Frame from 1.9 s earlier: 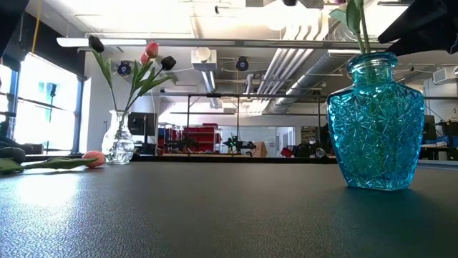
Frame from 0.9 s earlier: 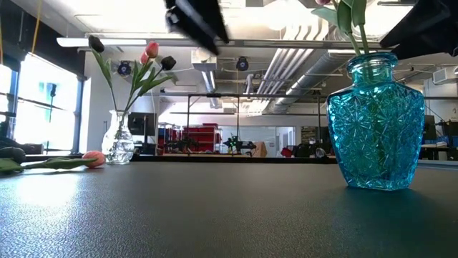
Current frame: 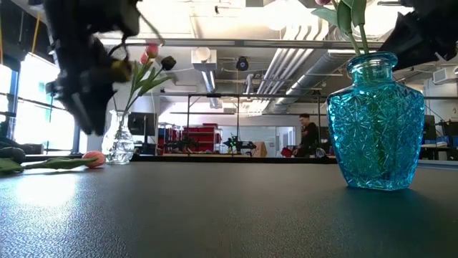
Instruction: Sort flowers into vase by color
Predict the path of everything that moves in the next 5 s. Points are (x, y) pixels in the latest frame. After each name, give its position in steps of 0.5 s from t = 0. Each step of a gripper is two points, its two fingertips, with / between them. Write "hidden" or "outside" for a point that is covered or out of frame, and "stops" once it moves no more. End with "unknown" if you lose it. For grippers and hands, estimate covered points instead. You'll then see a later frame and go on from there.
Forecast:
pink tulip: (59, 163) (59, 163) (62, 164) (112, 119) (163, 79) (215, 61) (268, 43) (336, 11) (356, 52) (360, 70) (360, 75)
black tulip: (10, 161) (10, 161) (10, 161) (58, 141) (93, 129) (77, 148) (62, 168) stops
left gripper: (88, 134)/(100, 135) (81, 163)/(94, 166) (84, 165)/(91, 166) (143, 103)/(147, 101) (190, 53)/(192, 49) outside outside outside outside outside (304, 0)/(306, 0)
right gripper: (374, 55)/(384, 70) (372, 61)/(383, 75) (372, 60)/(383, 75) (372, 60)/(383, 75) (372, 60)/(383, 75) (371, 58)/(382, 74) (369, 57)/(382, 73) (371, 60)/(383, 76) (372, 62)/(384, 77) (373, 63)/(384, 79) (374, 65)/(386, 80)

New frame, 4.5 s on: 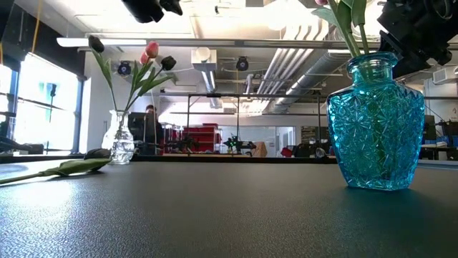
black tulip: (62, 168) (62, 168) (62, 168) (62, 168) (62, 168) (79, 162) (97, 157) (163, 100) hidden (338, 11) (346, 29)
left gripper: outside (304, 0)/(306, 0) (298, 9)/(293, 3) (192, 92)/(205, 82) (77, 155)/(99, 158) (99, 156)/(114, 157) (121, 157)/(129, 156) (196, 78)/(200, 75) outside outside outside
right gripper: (373, 63)/(384, 79) (374, 65)/(386, 80) (376, 66)/(387, 82) (380, 72)/(390, 87) (379, 70)/(389, 86) (377, 71)/(387, 88) (376, 73)/(386, 90) (373, 77)/(385, 93) (379, 88)/(391, 103) (383, 92)/(395, 107) (383, 92)/(395, 106)

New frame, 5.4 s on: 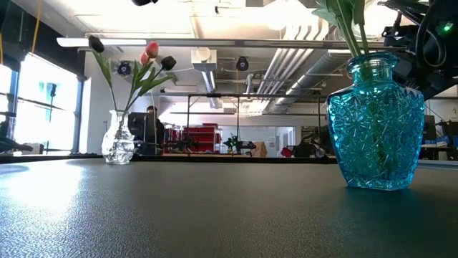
black tulip: (357, 54) (362, 72) (364, 79) stops
left gripper: outside outside outside (201, 16)/(200, 13) (180, 32)/(178, 29) (183, 39)/(182, 35) (186, 45)/(185, 42) (179, 47)/(178, 43) (159, 53)/(158, 49) (149, 55)/(148, 51) (146, 53)/(145, 49)
right gripper: (383, 92)/(395, 106) (379, 88)/(391, 102) (376, 85)/(389, 100) (376, 57)/(387, 72) (376, 24)/(378, 28) (369, 27)/(370, 31) (362, 29)/(363, 34) (358, 24)/(359, 29) (363, 32)/(365, 36) (368, 39)/(369, 44) (366, 43)/(368, 48)

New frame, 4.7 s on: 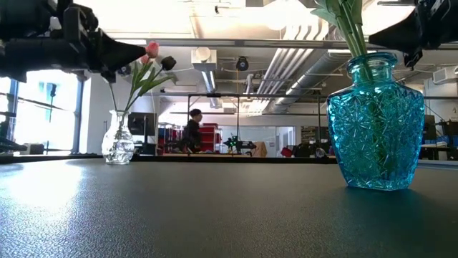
left gripper: (146, 52)/(145, 49) (145, 53)/(145, 49) (145, 53)/(145, 50) (146, 60)/(145, 56) (145, 66)/(145, 63) (134, 61)/(133, 57) (122, 67)/(121, 64) stops
right gripper: (369, 38)/(370, 42) (365, 47)/(366, 51) (369, 52)/(370, 56) (375, 56)/(376, 60) stops

